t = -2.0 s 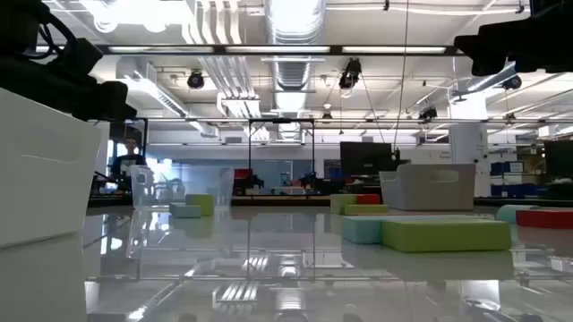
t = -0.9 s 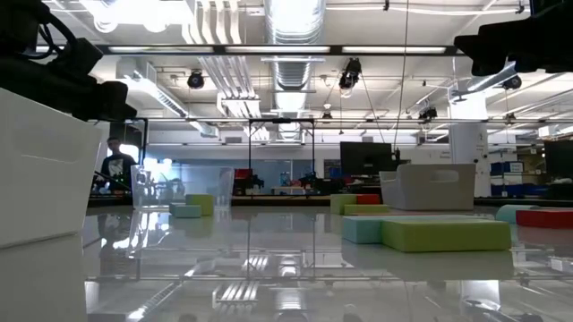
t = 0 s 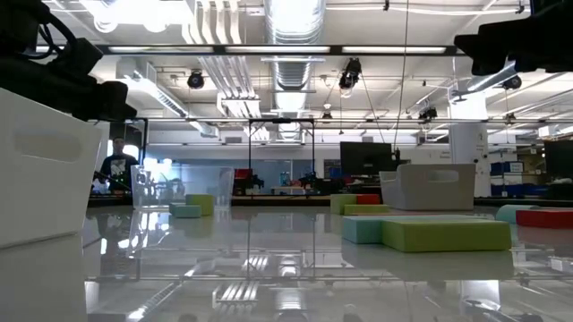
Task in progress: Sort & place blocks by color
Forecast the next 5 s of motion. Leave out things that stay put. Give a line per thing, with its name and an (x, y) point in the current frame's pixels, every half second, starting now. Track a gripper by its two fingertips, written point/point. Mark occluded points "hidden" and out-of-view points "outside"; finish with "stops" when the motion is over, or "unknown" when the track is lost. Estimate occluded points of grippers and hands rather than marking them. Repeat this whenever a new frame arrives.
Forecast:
robot's left gripper: (136, 116)/(136, 116) (141, 110)/(141, 110) (147, 108)/(147, 108) (177, 51)/(177, 51) (230, 57)/(230, 57) (221, 95)/(221, 95) (196, 135)/(196, 134) (199, 170)/(198, 174) (201, 180)/(205, 185) (197, 191)/(202, 196) (197, 198)/(200, 203)
robot's right gripper: (473, 52)/(451, 59) (473, 46)/(451, 62) (449, 55)/(439, 68) (452, 8)/(443, 25) outside/(449, 7) stops

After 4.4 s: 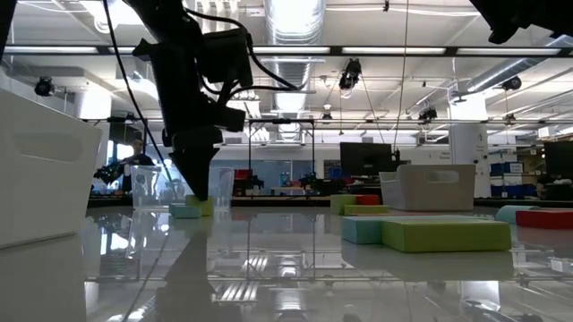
green block: (200, 205) (200, 204) (200, 204) (206, 155) (89, 59) hidden hidden hidden hidden hidden hidden
robot's left gripper: (196, 191)/(200, 196) (198, 196)/(202, 201) (197, 198)/(199, 202) (213, 153)/(215, 155) (131, 47)/(117, 34) outside outside outside (5, 74)/outside (217, 44)/(207, 42) (236, 69)/(232, 71)
robot's right gripper: outside/(449, 5) outside/(449, 5) outside/(449, 5) outside/(450, 3) outside/(449, 5) outside/(449, 5) outside/(449, 6) outside/(449, 6) outside/(448, 7) outside/(442, 13) (410, 34)/(408, 49)

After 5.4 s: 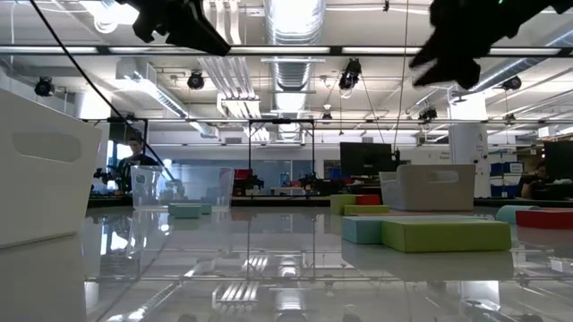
flat red block: (554, 216) (554, 216) (554, 216) (554, 216) (554, 216) (551, 202) (459, 138) (424, 156) hidden hidden hidden
robot's right gripper: (414, 79)/(418, 94) (531, 142)/(547, 152) (549, 186)/(557, 185) (529, 214)/(536, 208) (524, 221)/(528, 217) (524, 211)/(526, 209) (432, 131)/(437, 132) (411, 153)/(417, 153) (409, 194)/(415, 193) (399, 172)/(409, 171) (387, 128)/(393, 130)

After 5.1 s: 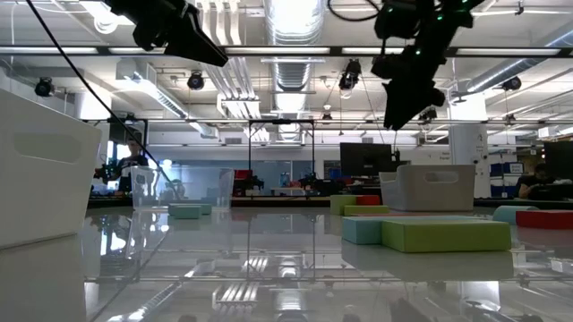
long light blue block: (190, 208) (190, 208) (190, 208) (190, 208) (190, 208) (190, 208) (188, 208) (185, 208) (182, 192) (193, 130) (190, 155)
robot's left gripper: (224, 62)/(223, 64) (221, 70)/(221, 71) (221, 95)/(223, 94) (194, 163)/(196, 164) (187, 177)/(187, 179) (198, 180)/(200, 184) (189, 196)/(190, 201) (185, 207)/(186, 212) (181, 187)/(180, 190) (199, 113)/(194, 116) (192, 157)/(190, 158)
robot's right gripper: (389, 125)/(395, 127) (389, 115)/(391, 118) (388, 84)/(388, 86) (385, 61)/(385, 62) (390, 52)/(390, 53) (391, 55)/(391, 56) (392, 56)/(391, 57) stops

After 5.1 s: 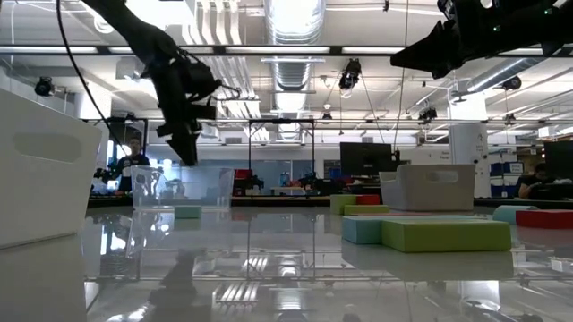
long light blue block: (188, 165) (189, 194) (189, 203) stops
small light blue block: (187, 212) (187, 212) (187, 212) (187, 212) (187, 212) (187, 212) (187, 212) (187, 212) (188, 206) (191, 178) (194, 149)
robot's left gripper: (192, 165)/(190, 167) (191, 181)/(188, 183) (196, 156)/(195, 158) (227, 105)/(228, 100) (226, 118)/(227, 111) (201, 160)/(202, 158) (191, 189)/(184, 192) (191, 200)/(182, 206) (191, 211)/(183, 217) (189, 213)/(185, 217) (192, 161)/(183, 165)

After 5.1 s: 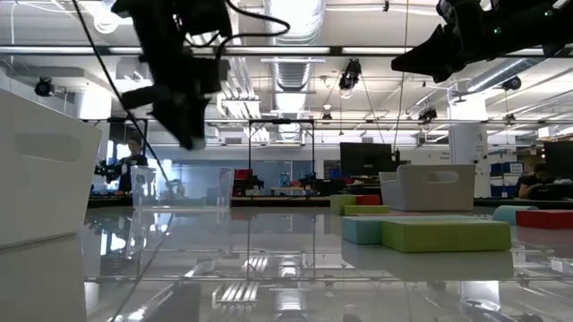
small light blue block: (194, 143) (196, 149) (192, 185) (192, 199) stops
robot's left gripper: (199, 141)/(190, 145) (193, 155)/(191, 157) (194, 181)/(192, 183) (197, 172)/(194, 176) (235, 110)/(234, 105) (238, 79)/(233, 75) (236, 69)/(232, 68) stops
robot's right gripper: (393, 64)/(393, 66) (393, 64)/(393, 66) (393, 64)/(393, 66) (393, 64)/(393, 66) (386, 73)/(386, 75) (358, 83)/(359, 85) (342, 100)/(343, 101) (347, 136)/(348, 136) (353, 159)/(358, 159) (363, 183)/(378, 184) (365, 198)/(380, 197)

